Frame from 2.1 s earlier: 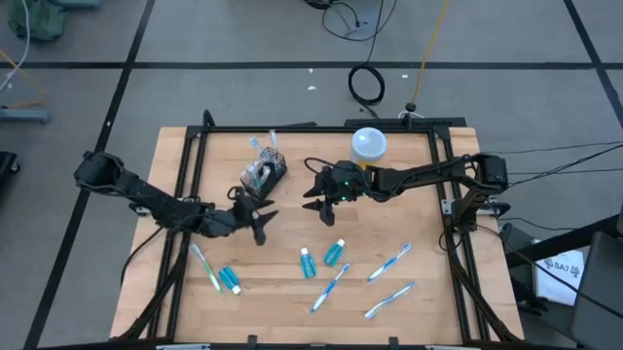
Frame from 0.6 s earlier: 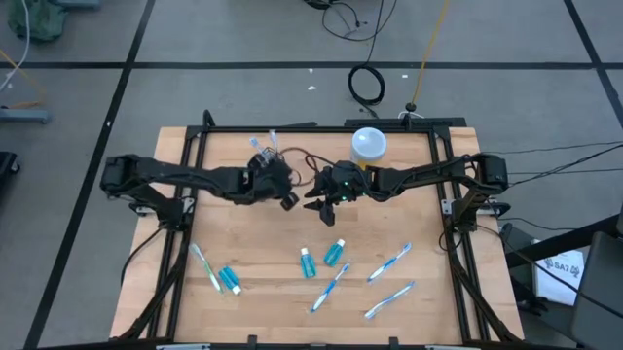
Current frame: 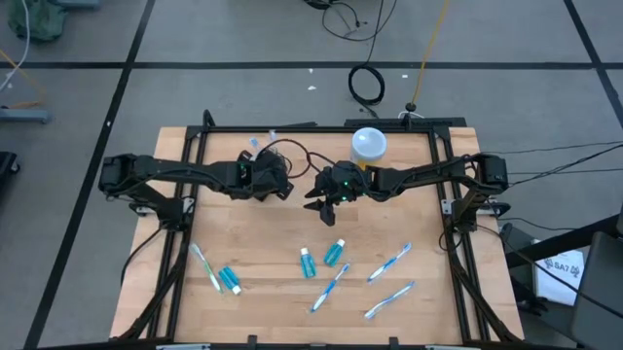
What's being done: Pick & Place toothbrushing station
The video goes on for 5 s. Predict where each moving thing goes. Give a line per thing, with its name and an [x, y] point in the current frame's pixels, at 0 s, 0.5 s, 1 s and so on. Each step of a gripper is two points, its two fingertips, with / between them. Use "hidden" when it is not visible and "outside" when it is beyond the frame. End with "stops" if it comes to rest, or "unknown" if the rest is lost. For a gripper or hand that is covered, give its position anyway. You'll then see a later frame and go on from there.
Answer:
black wire toothbrush caddy: [264, 176] [264, 176] [264, 176] [264, 176] [264, 176] [265, 175] [265, 174] [267, 173] [270, 173] [280, 186] [287, 207]
pale lilac toothbrush: [274, 150] [274, 150] [273, 149] [273, 149] [275, 150] [275, 149] [275, 148] [277, 147] [282, 148] [292, 160] [301, 186]
robot's left gripper: [272, 163]/[280, 169] [267, 164]/[275, 169] [268, 168]/[276, 173] [268, 171]/[276, 177] [269, 176]/[272, 179] [270, 177]/[272, 179] [269, 175]/[274, 181] [269, 175]/[272, 179] [269, 174]/[270, 175] [276, 179]/[277, 179] [280, 208]/[280, 208]
robot's right gripper: [304, 206]/[305, 197] [304, 206]/[305, 197] [303, 206]/[305, 197] [304, 206]/[305, 197] [303, 206]/[305, 197] [303, 206]/[305, 197] [304, 206]/[305, 197] [304, 206]/[305, 197] [304, 206]/[305, 197] [304, 207]/[305, 198] [330, 201]/[333, 192]

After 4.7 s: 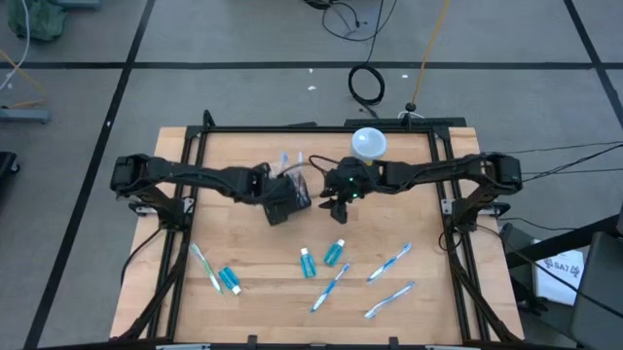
black wire toothbrush caddy: [287, 199] [288, 213] [288, 222] stops
pale lilac toothbrush: [298, 173] [304, 197] [307, 210] [308, 214] stops
robot's left gripper: [280, 192]/[280, 193] [280, 218]/[280, 218] [280, 227]/[281, 228] [280, 227]/[280, 234] [286, 227]/[287, 238] [281, 232]/[283, 243] [283, 229]/[285, 240] [286, 241]/[288, 252] [284, 206]/[287, 217] [277, 201]/[281, 212] [274, 204]/[277, 215]
robot's right gripper: [320, 207]/[322, 198] [328, 202]/[331, 192] [327, 204]/[330, 195] [327, 213]/[329, 203] [335, 224]/[338, 215] [336, 227]/[339, 218] [329, 226]/[332, 217] stops

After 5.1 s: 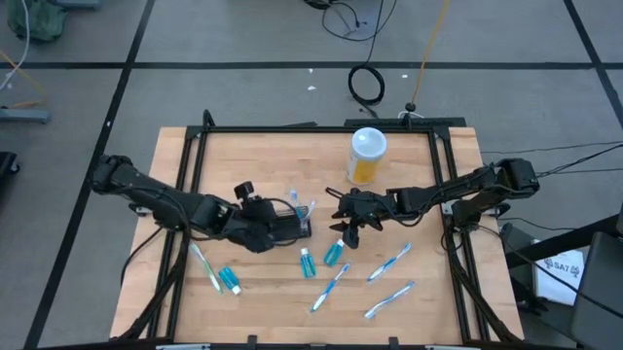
small blue mouthwash bottle: [334, 253] [334, 253] [334, 253] [332, 252] [330, 251] [327, 250] [324, 247] [297, 244] [283, 226] [285, 228] [286, 231]
robot's left gripper: [274, 204]/[277, 215] [255, 200]/[257, 212] [243, 200]/[247, 211] [243, 200]/[247, 211] [244, 194]/[249, 205] stops
robot's right gripper: [329, 227]/[332, 217] [330, 228]/[332, 218] [343, 250]/[340, 240] [341, 250]/[337, 240] [341, 250]/[336, 242] [338, 248]/[335, 243] [336, 244]/[333, 239] [308, 233]/[304, 230] [300, 203]/[294, 204] [297, 215]/[292, 216] [296, 218]/[291, 219]

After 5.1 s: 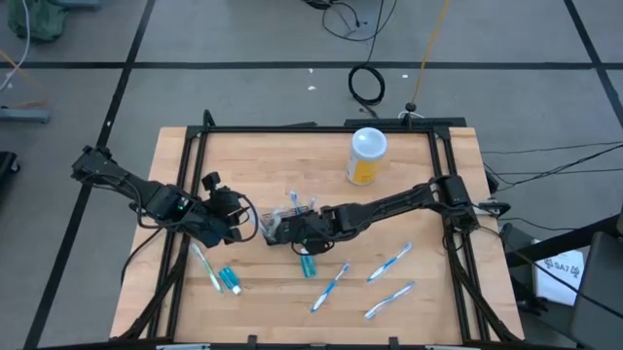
blue and white toothbrush: [389, 262] [389, 262] [389, 262] [389, 262] [389, 262] [389, 263] [389, 262] [391, 255] [382, 250] [358, 227] [336, 199]
robot's right gripper: [294, 219]/[289, 221] [294, 221]/[286, 223] [296, 223]/[287, 222] [310, 223]/[308, 213] [369, 247]/[372, 238] [392, 258]/[400, 256] [395, 256]/[403, 256] [397, 243]/[402, 242] [385, 239]/[385, 239] [356, 224]/[356, 224] [335, 193]/[335, 193]

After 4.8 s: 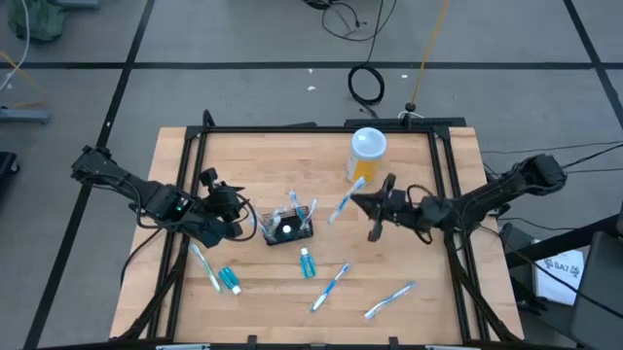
blue and white toothbrush: [346, 200] [323, 198] [300, 195] [301, 201] [302, 207] stops
robot's right gripper: [350, 195]/[350, 195] [307, 193]/[307, 193] [302, 192]/[302, 192] [304, 209]/[304, 209] [305, 208]/[305, 208] [304, 215]/[304, 210] [304, 203]/[307, 190] [295, 203]/[297, 192] [308, 199]/[313, 189] [315, 213]/[320, 205] [317, 231]/[323, 223]

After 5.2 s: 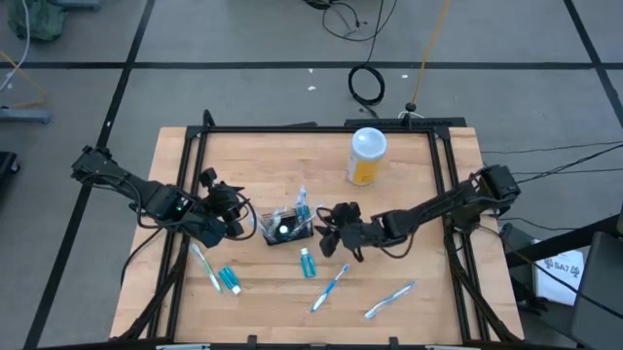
pale lilac toothbrush: [307, 222] [307, 222] [307, 221] [307, 219] [310, 215] [310, 212] [307, 208] [305, 208] [305, 209] [307, 214] [308, 215]
robot's left gripper: [246, 188]/[251, 198] [246, 188]/[251, 198] [246, 188]/[251, 198] [246, 188]/[251, 198] [246, 187]/[251, 197] [251, 188]/[256, 199] [251, 182]/[257, 192] [251, 183]/[257, 193] [253, 193]/[258, 203] [240, 215]/[245, 225] [219, 247]/[226, 253]
robot's right gripper: [315, 225]/[321, 218] [312, 211]/[318, 204] [312, 209]/[314, 206] [310, 211]/[311, 208] [317, 207]/[318, 204] [312, 206]/[312, 203] [308, 208]/[308, 204] [306, 215]/[306, 211] [306, 210]/[306, 200] [317, 209]/[317, 198] [319, 198]/[321, 187]

